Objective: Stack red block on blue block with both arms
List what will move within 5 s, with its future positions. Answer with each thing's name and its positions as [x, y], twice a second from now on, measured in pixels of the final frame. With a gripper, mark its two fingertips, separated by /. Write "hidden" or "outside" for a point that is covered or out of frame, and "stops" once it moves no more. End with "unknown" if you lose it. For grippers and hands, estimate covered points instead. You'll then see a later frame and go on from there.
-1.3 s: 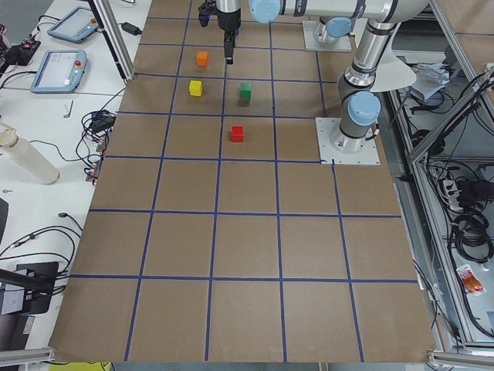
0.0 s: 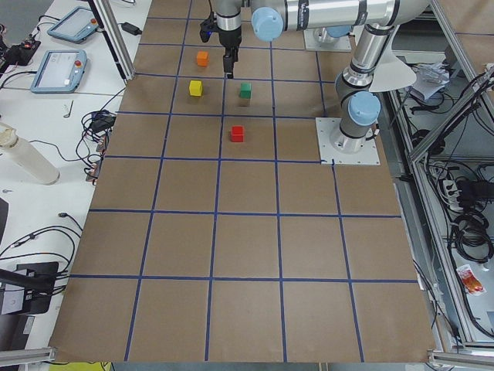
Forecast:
red block: [237, 134] [237, 134] [237, 134] [237, 134] [232, 128] [226, 99] [221, 72] [223, 74] stops
robot's left gripper: [231, 78]/[235, 63] [223, 115]/[226, 99] [229, 133]/[231, 117] [233, 140]/[235, 127] [231, 137]/[233, 129] [216, 104]/[217, 95] [218, 77]/[219, 69] [221, 78]/[222, 71] [214, 75]/[217, 62] [209, 75]/[215, 60] [222, 64]/[227, 48]
robot's right gripper: outside outside outside outside outside outside outside outside outside outside [232, 11]/[235, 2]

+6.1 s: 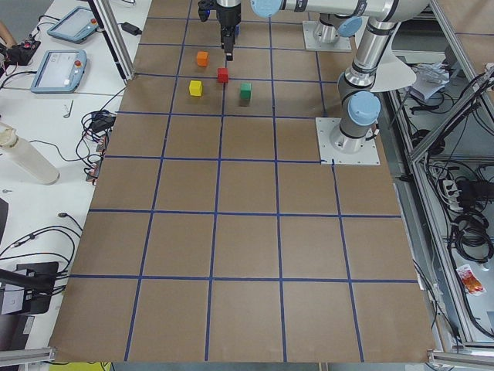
robot's right gripper: [225, 57]/[226, 46] [222, 67]/[223, 56] [223, 73]/[224, 62] [222, 78]/[224, 68] [223, 83]/[224, 73] [224, 80]/[224, 74] [222, 61]/[223, 55] [223, 30]/[225, 24] [232, 21]/[233, 15] [234, 19]/[233, 14] [237, 19]/[235, 14]

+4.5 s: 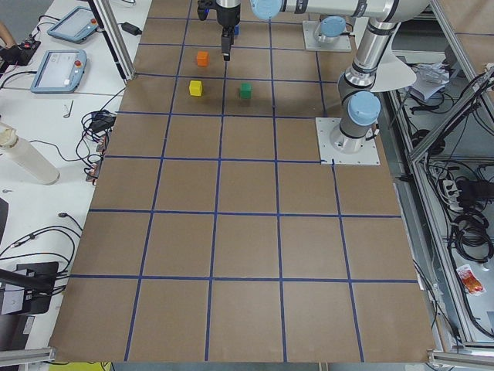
robot's right gripper: [234, 19]/[233, 14] [237, 19]/[235, 14] [236, 21]/[233, 16] [235, 23]/[233, 18] [236, 24]/[233, 19] [236, 25]/[233, 19] [233, 20]/[230, 11] outside outside [239, 0]/outside outside

